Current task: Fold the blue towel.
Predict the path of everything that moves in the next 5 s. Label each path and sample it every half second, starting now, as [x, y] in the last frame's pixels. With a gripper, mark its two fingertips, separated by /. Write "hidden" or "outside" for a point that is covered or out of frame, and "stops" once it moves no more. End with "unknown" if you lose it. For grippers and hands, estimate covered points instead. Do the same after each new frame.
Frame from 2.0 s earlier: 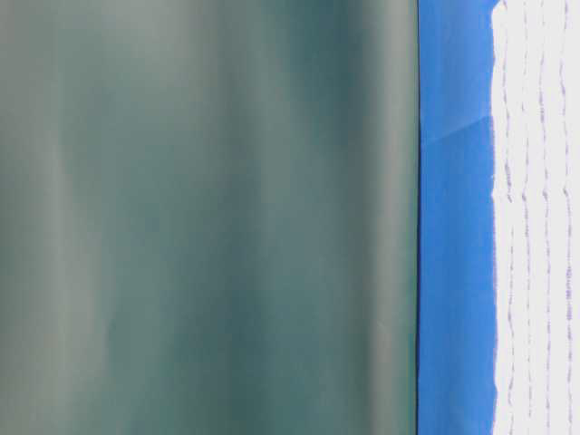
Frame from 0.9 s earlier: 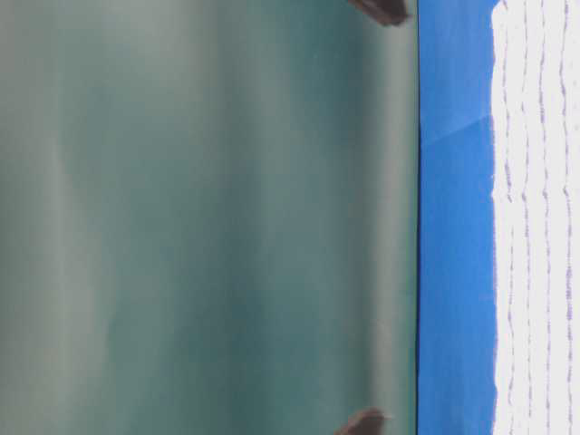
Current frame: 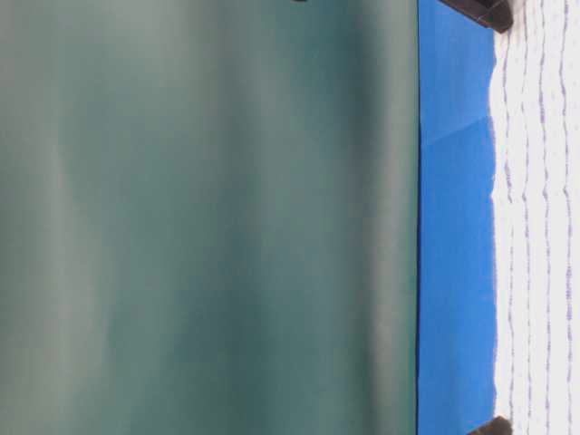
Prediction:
blue-striped white towel: [544, 217] [543, 217] [539, 217] [527, 217] [506, 217] [510, 217] [527, 217] hidden hidden hidden hidden
left gripper: [508, 424]/[502, 420] [505, 427]/[499, 422] [488, 429]/[481, 424] [478, 430]/[470, 425] outside outside outside outside outside outside outside
right gripper: [504, 30]/[510, 24] [497, 33]/[503, 27] [467, 34]/[474, 29] [439, 26]/[447, 21] [424, 12]/[432, 7] outside outside outside outside outside outside

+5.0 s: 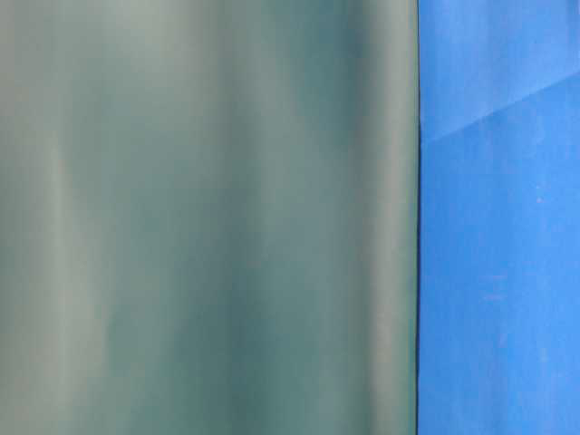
blue-striped white towel: hidden hidden hidden [551, 108] [502, 226] [460, 246] [431, 153] [430, 68] [494, 80] [503, 177] [517, 186]
left gripper: outside outside outside outside outside [325, 335]/[318, 327] [341, 159]/[332, 152] [353, 22]/[344, 21] [443, 4]/[434, 4] [523, 163]/[513, 156] [575, 226]/[564, 219]
right gripper: outside outside outside outside outside [331, 82]/[337, 78] [291, 122]/[297, 117] [280, 126]/[286, 122] [338, 158]/[345, 153] [385, 227]/[391, 223] [406, 251]/[413, 245]

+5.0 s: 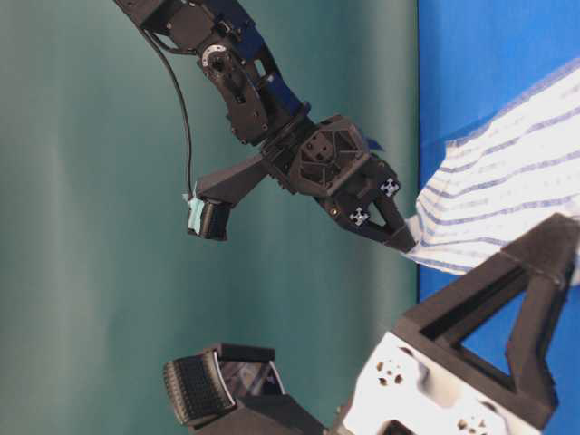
blue-striped white towel: [517, 186] [523, 190] [526, 192] [526, 192] [526, 192] [526, 192] [526, 193] [523, 195] [503, 194] [482, 192] [491, 180]
left gripper: [577, 224]/[566, 217] [486, 318]/[458, 308] [409, 329]/[382, 320] [342, 279]/[331, 274] [374, 260]/[369, 258] [445, 255]/[448, 257] [465, 254]/[461, 252] [466, 255]/[460, 252] [430, 254]/[424, 250] [403, 257]/[394, 252] [448, 250]/[436, 243]
right gripper: [408, 251]/[414, 246] [337, 235]/[343, 230] [310, 203]/[316, 198] [314, 160]/[321, 154] [365, 158]/[371, 153] [441, 166]/[447, 162] [459, 174]/[465, 168] [459, 177]/[465, 171] [420, 165]/[427, 159] [385, 146]/[393, 140] [436, 105]/[445, 98]

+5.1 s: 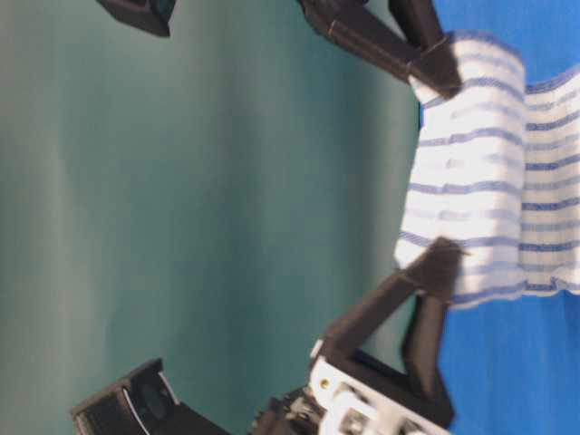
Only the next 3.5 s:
blue-striped white towel: [494, 177] [555, 154] [558, 169] [560, 178] stops
left gripper: [459, 248]/[446, 240] [578, 254]/[577, 247] [578, 271]/[578, 260] [578, 294]/[578, 274] [488, 361]/[467, 343] [353, 391]/[343, 385] outside outside
right gripper: [449, 97]/[459, 89] [550, 73]/[562, 63] [569, 64]/[573, 57] [578, 41]/[578, 56] [466, 19]/[444, 40] [300, 9]/[312, 6] outside outside

